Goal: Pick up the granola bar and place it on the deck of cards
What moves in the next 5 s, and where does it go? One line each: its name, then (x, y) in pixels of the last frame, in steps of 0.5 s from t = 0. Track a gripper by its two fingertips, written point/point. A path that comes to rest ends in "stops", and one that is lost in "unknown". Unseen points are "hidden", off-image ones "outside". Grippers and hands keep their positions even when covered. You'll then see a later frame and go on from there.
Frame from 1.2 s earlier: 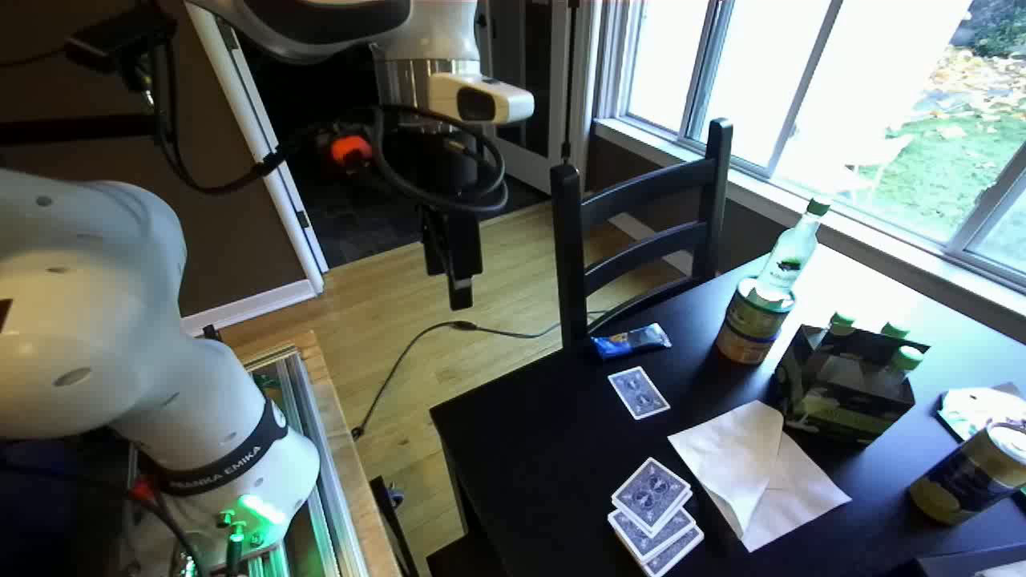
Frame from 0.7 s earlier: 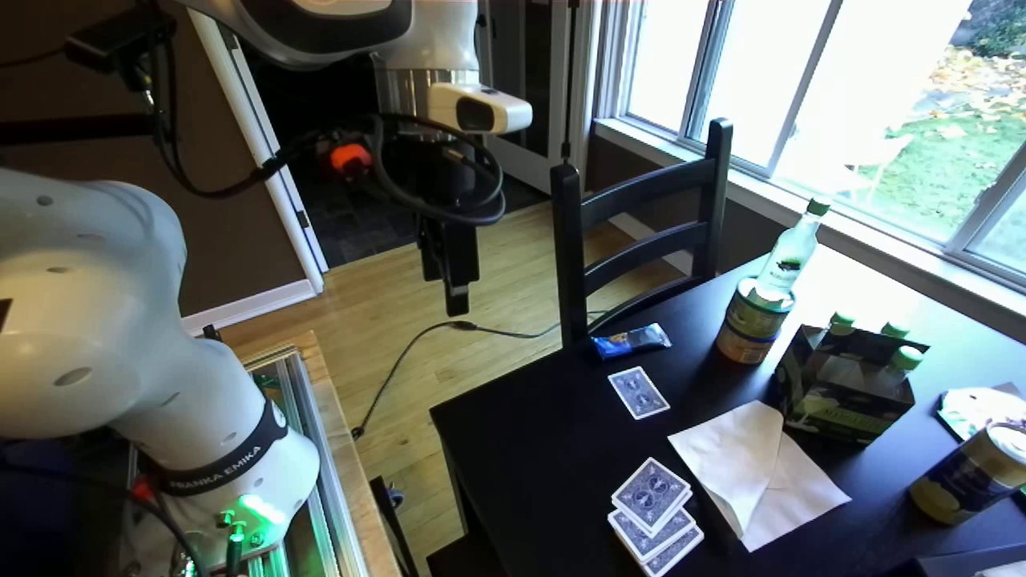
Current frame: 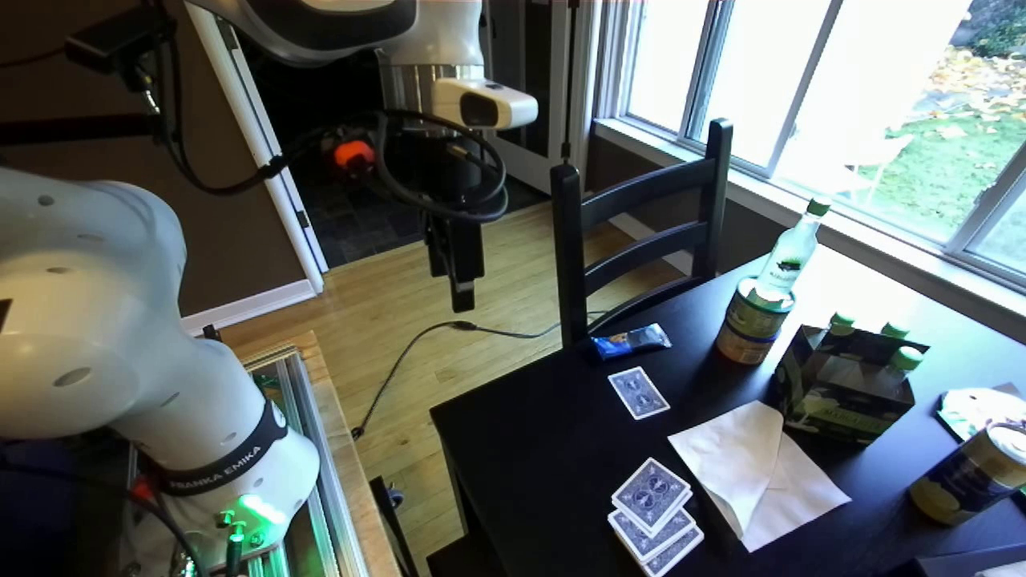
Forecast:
gripper: (467, 308)/(445, 276) (550, 330)/(531, 294) (588, 349)/(557, 326) (586, 370)/(553, 346) (598, 362)/(551, 352) (600, 339)/(549, 351) (617, 304)/(573, 331) (616, 322)/(573, 345) (616, 316)/(575, 341) (618, 327)/(592, 344) (603, 342)/(599, 344)

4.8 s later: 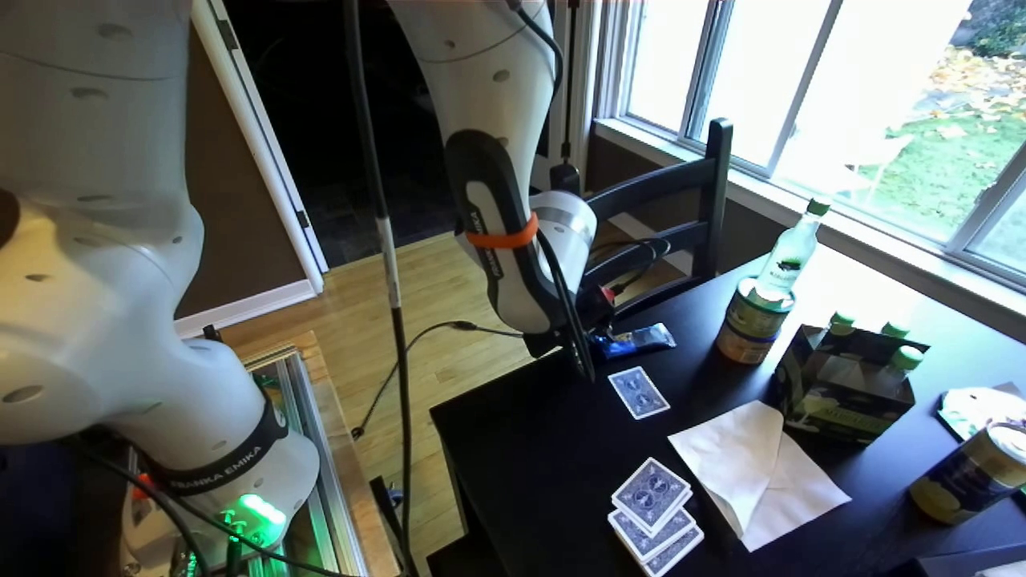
blue wrapped granola bar: (635, 340) (636, 338) (636, 337) (663, 348) (691, 359) (691, 411) (669, 459) (669, 493) (678, 517) (689, 538) (691, 542)
gripper: (609, 338)/(597, 345) (601, 343)/(600, 343) (608, 326)/(608, 326) (626, 319)/(626, 320) (672, 315)/(672, 315) (682, 377)/(681, 377) (656, 411)/(655, 412) (661, 442)/(660, 442) (674, 465)/(673, 465) (683, 451)/(663, 462) (669, 371)/(627, 383)

